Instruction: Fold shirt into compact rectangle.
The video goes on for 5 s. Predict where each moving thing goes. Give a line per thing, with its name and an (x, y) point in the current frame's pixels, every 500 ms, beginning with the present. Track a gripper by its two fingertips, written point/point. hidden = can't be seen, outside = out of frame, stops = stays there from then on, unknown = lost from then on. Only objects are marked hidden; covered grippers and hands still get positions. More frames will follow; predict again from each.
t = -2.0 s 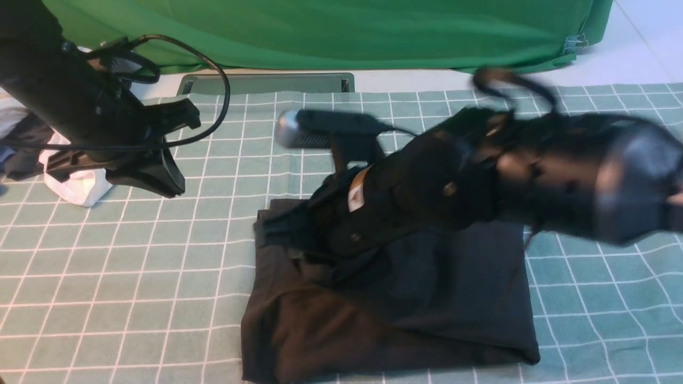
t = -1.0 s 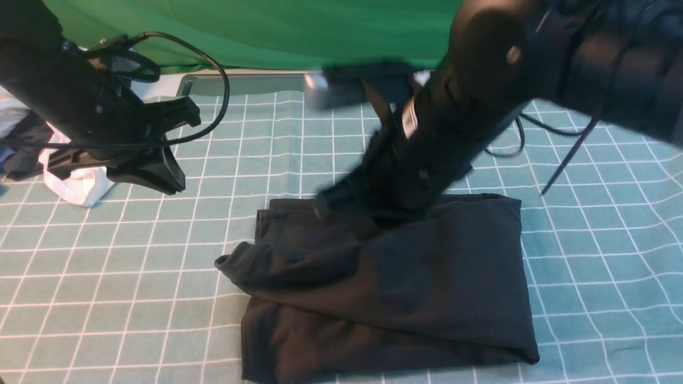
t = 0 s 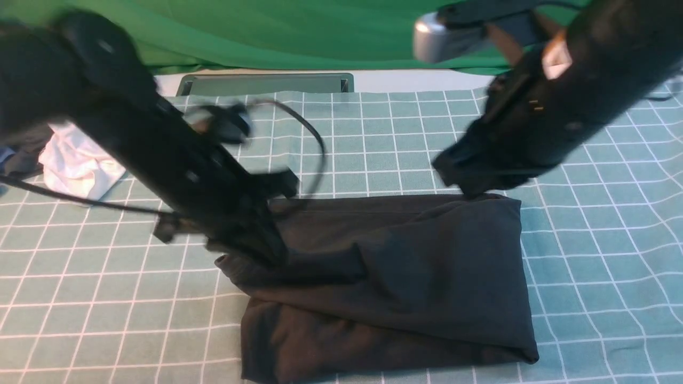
robot's left gripper: (275, 256)/(276, 256) (244, 262)/(245, 261) (254, 227)/(255, 226) (311, 257)/(312, 257) (247, 144)/(248, 143) (203, 114)/(204, 113) (202, 113)/(204, 112) (204, 99)/(205, 98) (205, 101)/(207, 100) (198, 103)/(199, 103) (179, 116)/(181, 116)
robot's right gripper: (465, 187)/(468, 186) (505, 166)/(508, 165) (509, 275)/(511, 274) (520, 355)/(522, 354) (570, 331)/(572, 330) outside outside outside (630, 268)/(632, 266) (642, 249)/(648, 242) outside

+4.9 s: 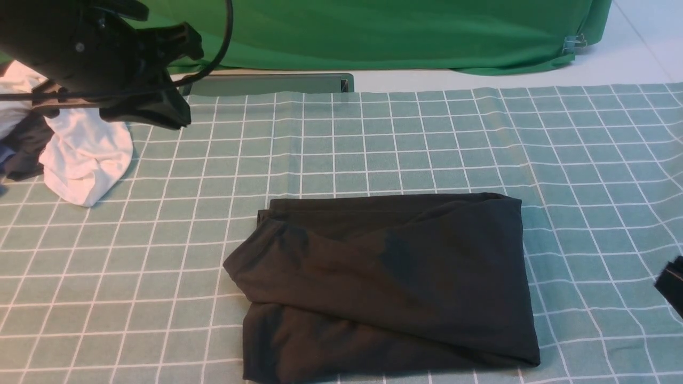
robot's left gripper: (179, 116)/(181, 116) (176, 117)/(177, 117) (174, 118)/(176, 117) (164, 138)/(165, 138) (117, 184)/(119, 184) (47, 209)/(49, 208) (22, 207)/(24, 207) (38, 265)/(40, 265) (11, 324)/(13, 324) (27, 335)/(29, 335) (20, 336)/(22, 335)
robot's right gripper: (664, 274)/(672, 268) outside outside outside outside stops

